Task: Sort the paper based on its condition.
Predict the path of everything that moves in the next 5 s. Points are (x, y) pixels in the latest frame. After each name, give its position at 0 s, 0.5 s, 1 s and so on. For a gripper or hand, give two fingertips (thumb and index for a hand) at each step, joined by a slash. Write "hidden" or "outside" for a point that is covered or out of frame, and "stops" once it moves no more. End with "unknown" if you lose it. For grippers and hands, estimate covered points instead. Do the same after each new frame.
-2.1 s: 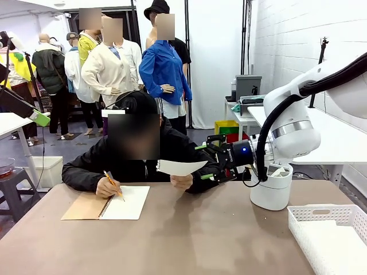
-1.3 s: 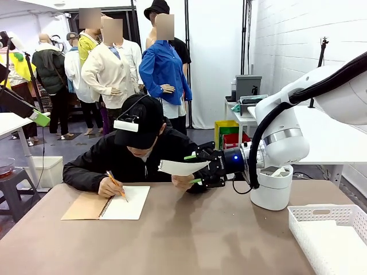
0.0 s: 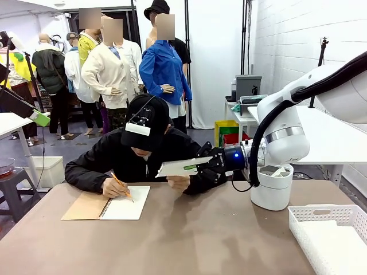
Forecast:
white sheet of notebook paper: (183, 168) (183, 168) (183, 168) (192, 159) (203, 150) (234, 151) (276, 163) (297, 176) (306, 183) (313, 186) (334, 196)
orange pencil: (123, 187) (124, 187) (122, 186) (120, 186) (117, 185) (115, 185) (114, 185) (114, 184) (113, 184) stops
hand on the left: (127, 187)/(129, 192) (128, 187)/(130, 192) (126, 186)/(128, 192) (124, 186)/(126, 192) (122, 186)/(124, 191) (120, 185)/(121, 191) (119, 185)/(120, 191) (119, 185)/(120, 191) (118, 184)/(119, 191) (117, 184)/(117, 190) (116, 184)/(116, 190)
hand on the right: (170, 175)/(167, 178) (151, 187)/(145, 197) (147, 190)/(140, 201) stops
robot's right gripper: (183, 169)/(183, 168) (183, 167)/(183, 167) (183, 167)/(183, 167) (183, 153)/(183, 153) (196, 145)/(196, 144) (224, 142)/(224, 142) (269, 155)/(269, 155) (298, 179)/(298, 179) (296, 177)/(295, 177) (297, 179)/(297, 179) (335, 194)/(335, 194)

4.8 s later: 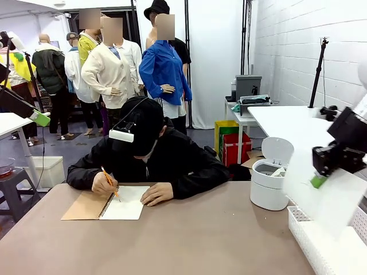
white sheet of notebook paper: (324, 191) (348, 203) (349, 213) (347, 223) (328, 222) (323, 221) (326, 225) (331, 234) (334, 242) (338, 250) (338, 250)
orange pencil: (111, 184) (110, 183) (112, 183) (116, 184) (123, 187) stops
hand on the left: (116, 184)/(116, 190) (116, 183)/(115, 190) (117, 184)/(118, 190) (120, 184)/(123, 190) (126, 185)/(128, 190) (127, 186)/(130, 191) (127, 185)/(129, 190) stops
robot's right gripper: (319, 187)/(318, 187) (347, 198)/(346, 198) (351, 216)/(351, 216) (345, 218)/(344, 218) (323, 217)/(323, 217) (316, 216)/(316, 216) (317, 216)/(316, 216) (345, 215)/(327, 211) (354, 194)/(322, 191) (348, 174)/(317, 172) (348, 177)/(317, 175)

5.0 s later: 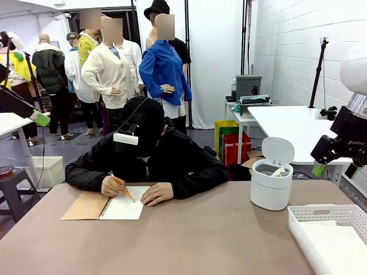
robot's right gripper: (348, 177)/(317, 175) (329, 180)/(301, 177) (267, 177)/(245, 172) (224, 144)/(207, 143) (211, 116)/(192, 120) (216, 104)/(196, 111) (215, 106)/(195, 112) (215, 106)/(195, 112) (215, 106)/(195, 112) (214, 102)/(193, 106) (211, 103)/(190, 105)

